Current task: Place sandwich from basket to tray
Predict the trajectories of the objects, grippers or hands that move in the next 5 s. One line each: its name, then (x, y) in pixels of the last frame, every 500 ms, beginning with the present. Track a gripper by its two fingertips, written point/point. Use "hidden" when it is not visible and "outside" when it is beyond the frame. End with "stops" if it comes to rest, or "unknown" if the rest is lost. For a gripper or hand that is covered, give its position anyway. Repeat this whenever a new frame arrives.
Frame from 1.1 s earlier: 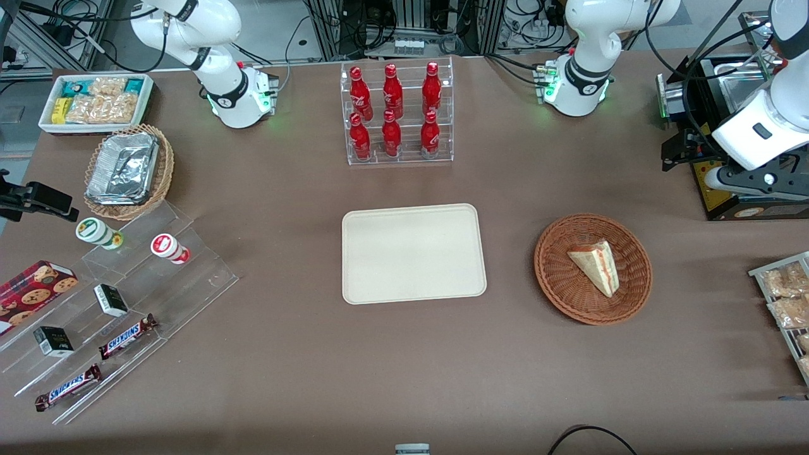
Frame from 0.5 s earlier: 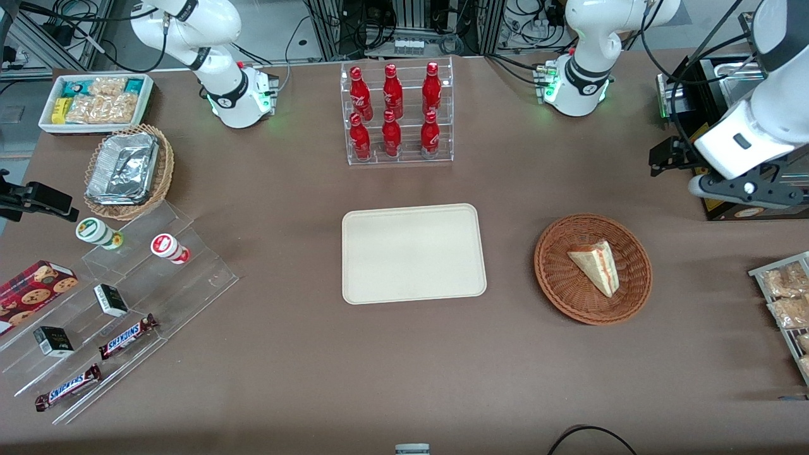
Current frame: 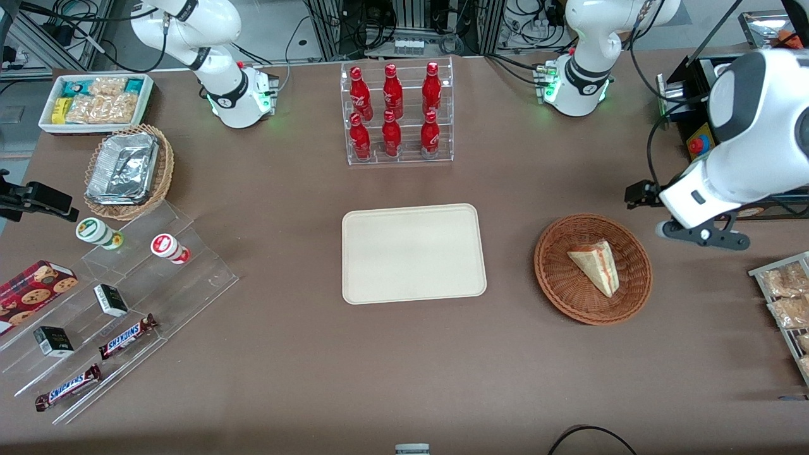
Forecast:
triangular sandwich: (597, 267) (597, 267) (597, 267) (597, 267) (597, 267) (597, 267) (597, 267) (597, 265) (595, 264) (565, 271) (499, 278)
gripper: (631, 205)/(677, 213) (614, 231)/(657, 238) (602, 243)/(643, 245) (593, 254)/(629, 244) (591, 260)/(619, 241) (588, 265)/(614, 246) (585, 267)/(606, 249) (591, 257)/(601, 251) (597, 253)/(603, 250) (564, 257)/(570, 255) (498, 261)/(505, 260)

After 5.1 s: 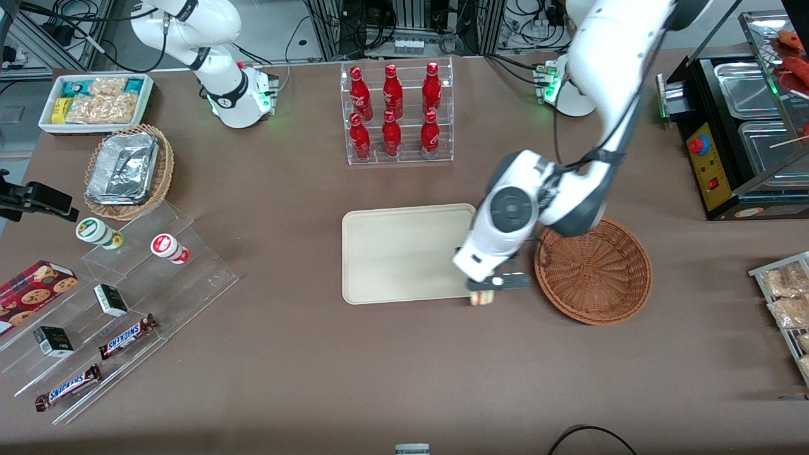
triangular sandwich: (480, 279) (436, 266) (419, 255) (415, 248) stops
gripper: (479, 261)/(486, 261) (429, 251)/(436, 250) (415, 241)/(421, 240) (407, 231)/(413, 230) (409, 234)/(415, 233) (406, 239)/(417, 237) (388, 245)/(422, 237) (402, 237)/(441, 228) (467, 252)/(508, 243) (539, 247)/(584, 246) (596, 219)/(645, 224)

